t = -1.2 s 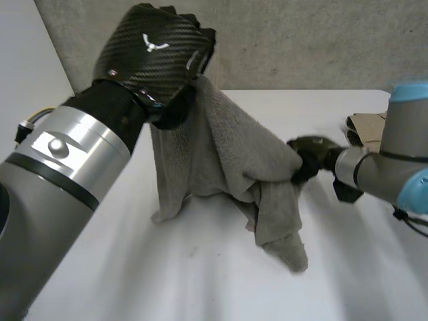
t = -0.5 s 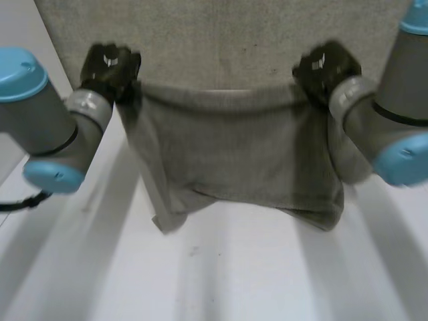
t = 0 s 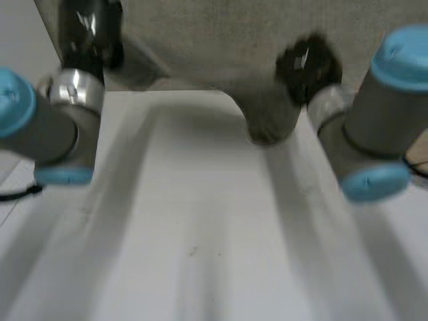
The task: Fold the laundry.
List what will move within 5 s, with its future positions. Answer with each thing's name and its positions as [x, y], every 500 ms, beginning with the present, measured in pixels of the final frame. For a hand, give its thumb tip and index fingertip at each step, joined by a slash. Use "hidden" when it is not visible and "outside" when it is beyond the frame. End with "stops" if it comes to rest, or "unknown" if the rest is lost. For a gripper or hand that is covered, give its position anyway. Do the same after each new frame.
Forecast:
gray towel: [217, 83] [220, 130] [223, 177] [223, 176] [222, 175] [223, 183] [224, 149] [213, 28] [215, 124] [221, 186] [232, 194]
left robot hand: [118, 53]/[116, 37] [121, 100]/[122, 87] [124, 148]/[127, 136] [124, 147]/[126, 136] [96, 159]/[101, 147] [71, 179]/[78, 166] [94, 181]/[102, 167] outside [89, 135]/[93, 120] [103, 183]/[111, 169] [123, 170]/[135, 137]
right robot hand: [294, 97]/[284, 82] [308, 140]/[284, 112] [322, 183]/[285, 142] [295, 178]/[269, 155] [337, 176]/[321, 163] [398, 186]/[381, 169] [381, 188]/[366, 172] outside [348, 135]/[336, 119] [353, 193]/[337, 177] [353, 177]/[335, 145]

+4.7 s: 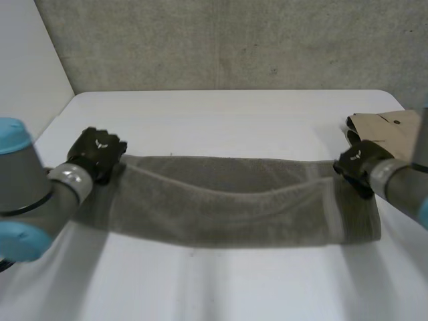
gray towel: [225, 201] [237, 189] [237, 189] [239, 188] [232, 194] [225, 199] [217, 200] [210, 201] [208, 207] [207, 211] [207, 211]
left robot hand: [109, 175]/[118, 162] [133, 167]/[146, 121] [137, 187]/[150, 130] [140, 190]/[154, 132] [139, 183]/[153, 123] [138, 176]/[152, 114] [144, 174]/[160, 111] [153, 180]/[168, 116] [171, 216]/[181, 157] [184, 228]/[197, 167] [191, 201]/[218, 133]
right robot hand: [359, 191]/[342, 175] [348, 168]/[330, 125] [358, 231]/[341, 183] [374, 207]/[368, 191] [278, 212]/[265, 192] [183, 217]/[161, 193] [186, 218]/[166, 197] [194, 220]/[177, 198] [223, 225]/[207, 186] [238, 233]/[221, 182] [231, 244]/[212, 190]

